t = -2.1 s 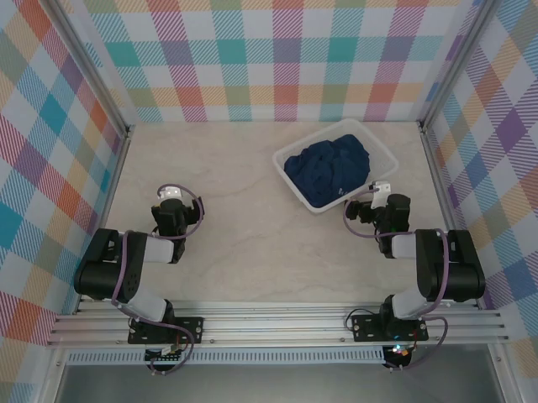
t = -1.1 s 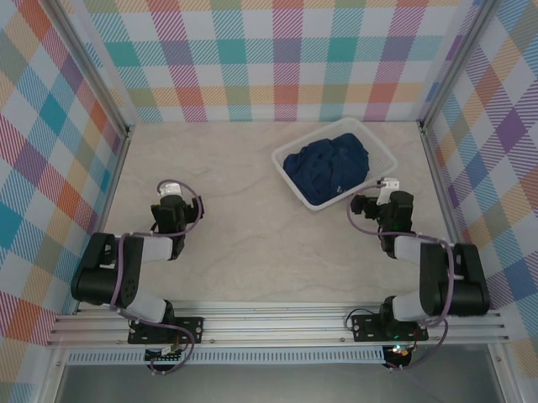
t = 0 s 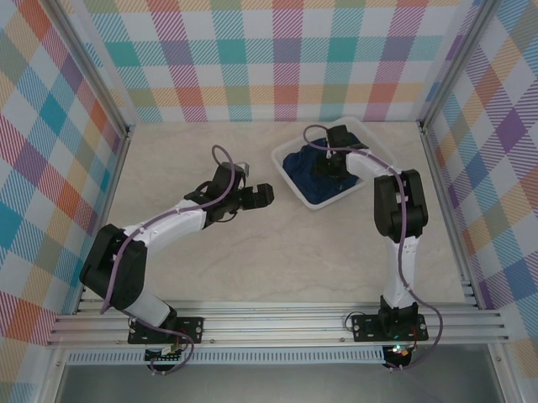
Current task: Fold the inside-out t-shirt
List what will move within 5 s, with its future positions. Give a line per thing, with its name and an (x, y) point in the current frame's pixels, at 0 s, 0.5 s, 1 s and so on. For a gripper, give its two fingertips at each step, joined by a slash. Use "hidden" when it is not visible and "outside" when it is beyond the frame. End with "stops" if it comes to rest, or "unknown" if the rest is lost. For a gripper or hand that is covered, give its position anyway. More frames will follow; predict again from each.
navy blue t-shirt: (327, 167) (338, 158) (343, 151) (357, 144) (346, 136) (302, 176) (258, 215) (249, 224) (250, 225) (247, 206) (242, 175)
white plastic basket: (335, 163) (335, 162) (339, 161) (371, 150) (374, 146) stops
robot's left gripper: (244, 197)/(269, 194) (269, 193)/(292, 188) (293, 184)/(304, 181) (321, 155)/(330, 152) (285, 158)/(305, 158) (174, 179)/(199, 171) (193, 219)/(220, 212) (192, 218)/(220, 211) (230, 191)/(255, 191) (239, 201)/(251, 204) (236, 169)/(236, 169)
robot's right gripper: (318, 171)/(332, 172) (343, 142)/(344, 142) (358, 127)/(359, 128) (372, 122)/(374, 123) (364, 112)/(365, 112) (276, 161)/(282, 159) (276, 234)/(295, 227) (278, 236)/(278, 236) (294, 232)/(294, 232) (297, 236)/(298, 236) (306, 189)/(307, 189)

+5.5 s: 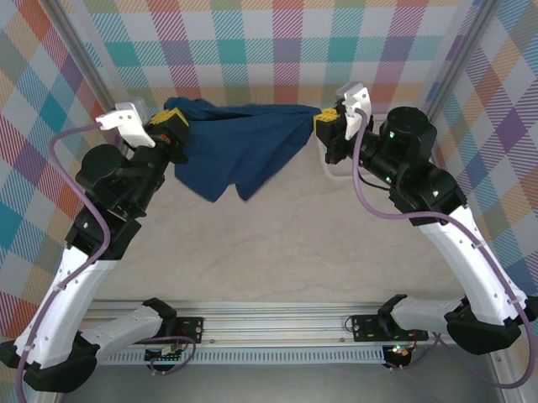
navy blue t-shirt: (238, 144) (290, 222) (294, 226) (286, 213) (280, 204) (280, 219) (280, 222) (280, 216) (270, 184) (261, 156) (265, 165)
robot's left gripper: (178, 110)/(181, 110) (216, 162)/(229, 163) (233, 234)/(252, 236) (245, 243)/(245, 243) (224, 252)/(241, 252) (262, 187)/(285, 192) (284, 181)/(294, 184) (286, 169)/(286, 169) (252, 134)/(252, 134) (154, 101)/(154, 101) (180, 90)/(180, 90)
robot's right gripper: (317, 114)/(317, 114) (303, 141)/(303, 141) (331, 169)/(331, 169) (338, 129)/(338, 129) (349, 147)/(349, 147) (356, 190)/(356, 190) (352, 192)/(353, 192) (350, 177)/(350, 177) (353, 147)/(353, 147) (384, 112)/(384, 112) (352, 67)/(352, 67)

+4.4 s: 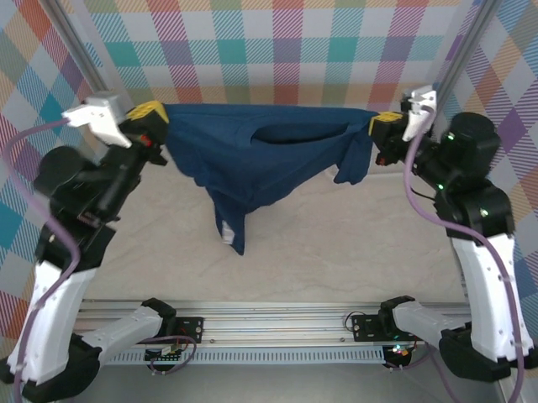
navy blue t-shirt: (261, 154) (264, 163) (266, 176) (265, 190) (266, 190) (266, 190) (266, 190) (266, 190) (264, 191) (258, 195) (253, 196)
robot's left gripper: (163, 102)/(163, 102) (176, 89)/(177, 89) (194, 113)/(205, 111) (197, 160)/(215, 154) (217, 234)/(232, 229) (225, 229)/(225, 229) (212, 218)/(213, 218) (223, 218)/(236, 213) (222, 217)/(222, 217) (207, 215)/(218, 212) (246, 225)/(261, 232)
robot's right gripper: (374, 116)/(374, 116) (371, 75)/(371, 75) (304, 98)/(315, 95) (301, 184)/(317, 180) (313, 229)/(328, 229) (328, 224)/(328, 224) (320, 220)/(330, 220) (314, 229)/(327, 231) (324, 224)/(324, 224) (317, 210)/(325, 209) (316, 243)/(330, 244)

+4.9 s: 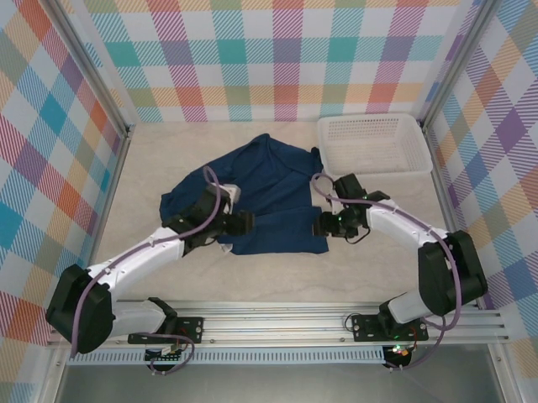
robot's left gripper: (231, 216)/(248, 218) (272, 244)/(282, 257) (286, 244)/(287, 245) (287, 221)/(288, 222) (261, 215)/(273, 219) (275, 206)/(296, 216) (285, 192)/(295, 197) (287, 198)/(288, 198) (287, 197)/(287, 197) (284, 196)/(284, 196) (263, 184)/(271, 186)
robot's right gripper: (317, 232)/(332, 233) (318, 237)/(318, 237) (317, 219)/(317, 219) (317, 189)/(317, 189) (310, 180)/(310, 180) (305, 173)/(305, 173) (305, 175)/(305, 175) (312, 177)/(317, 181) (295, 233)/(311, 229) (292, 219)/(295, 218) (302, 191)/(302, 191)

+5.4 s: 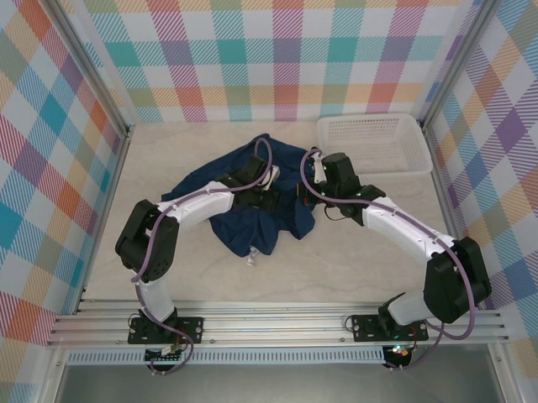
robot's left gripper: (265, 198)/(275, 201) (276, 198)/(276, 199) (287, 186)/(287, 186) (285, 191)/(286, 191) (288, 187)/(288, 187) (291, 185)/(292, 185) (286, 192)/(287, 192) (291, 176)/(291, 176) (287, 176)/(287, 176) (287, 184)/(288, 184) (279, 187)/(280, 187)
robot's right gripper: (301, 188)/(301, 188) (323, 182)/(323, 182) (318, 187)/(329, 183) (297, 225)/(298, 224) (284, 208)/(284, 208) (275, 202)/(276, 202) (279, 195)/(280, 195) (270, 205)/(271, 204) (262, 210)/(266, 207) (256, 210)/(261, 206) (264, 205)/(270, 200)

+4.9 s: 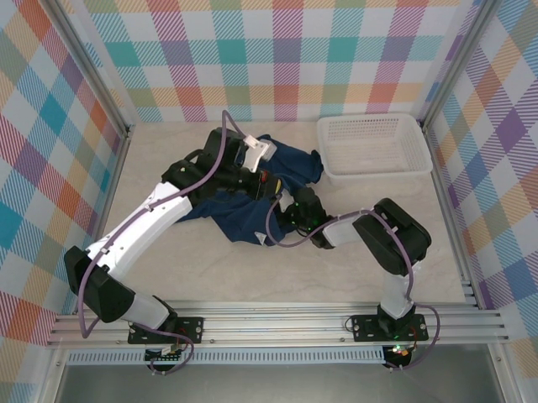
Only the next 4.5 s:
navy blue t-shirt: (249, 190) (250, 185) (258, 191) (265, 202) (263, 200) (260, 201) (261, 203) (264, 205) (269, 212) (274, 217)
robot's left gripper: (279, 186)/(279, 186) (291, 183)/(291, 183) (302, 181)/(302, 181) (275, 191)/(275, 192) (300, 175)/(300, 176) (297, 169)/(297, 169) (264, 153)/(264, 153) (225, 145)/(225, 145) (225, 171)/(225, 171) (214, 192)/(214, 192)
robot's right gripper: (263, 206)/(269, 201) (255, 195)/(262, 190) (259, 199)/(269, 195) (272, 201)/(283, 198) (264, 208)/(277, 205) (262, 204)/(280, 201) (274, 209)/(274, 209) (272, 209)/(272, 209) (267, 197)/(267, 197) (278, 176)/(278, 176)

